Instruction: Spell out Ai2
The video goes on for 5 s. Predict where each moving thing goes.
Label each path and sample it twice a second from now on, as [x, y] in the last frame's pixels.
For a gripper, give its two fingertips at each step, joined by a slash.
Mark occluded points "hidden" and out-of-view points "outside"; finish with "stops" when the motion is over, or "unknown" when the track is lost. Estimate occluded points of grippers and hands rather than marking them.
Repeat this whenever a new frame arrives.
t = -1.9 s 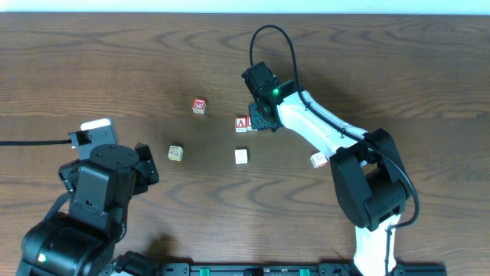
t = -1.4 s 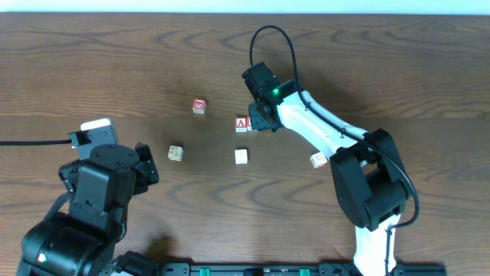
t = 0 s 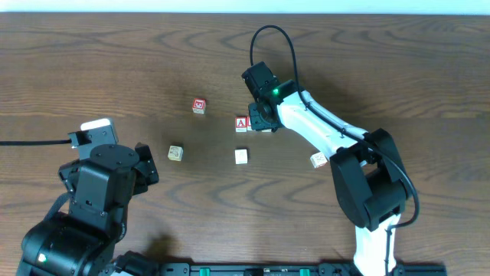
robot's left gripper: [89, 158]/[138, 146] [89, 158]/[138, 146] [89, 157]/[139, 144] [89, 156]/[139, 144] [89, 156]/[139, 144] [89, 156]/[139, 144] [89, 156]/[139, 144] [89, 156]/[139, 144] [86, 159]/[136, 146] [90, 160]/[139, 149] [77, 200]/[128, 192]
robot's right gripper: [262, 121]/[274, 120] [262, 116]/[274, 114] [281, 103]/[281, 103] [278, 114]/[278, 114] [277, 122]/[277, 122] [272, 122]/[272, 122] [274, 128]/[274, 128] [272, 129]/[272, 129] [286, 119]/[286, 119] [343, 76]/[343, 76] [368, 159]/[386, 157]

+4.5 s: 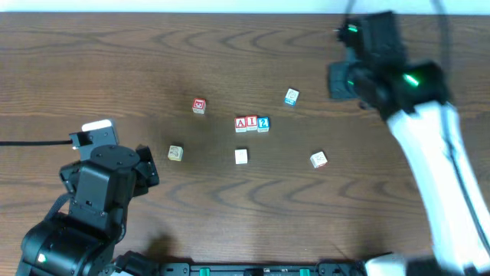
robot's left gripper: [90, 160]/[139, 149] [77, 200]/[128, 192] [76, 212]/[127, 205] [70, 213]/[121, 203] [87, 195]/[130, 182] [116, 183]/[153, 175] stops
robot's right gripper: [343, 76]/[343, 76] [368, 159]/[386, 157] [355, 182]/[404, 177] [355, 183]/[404, 178] [355, 184]/[403, 178] [355, 184]/[403, 178] [355, 184]/[403, 178] [355, 184]/[403, 178] [355, 182]/[404, 175] [349, 188]/[392, 184] [338, 194]/[377, 189]

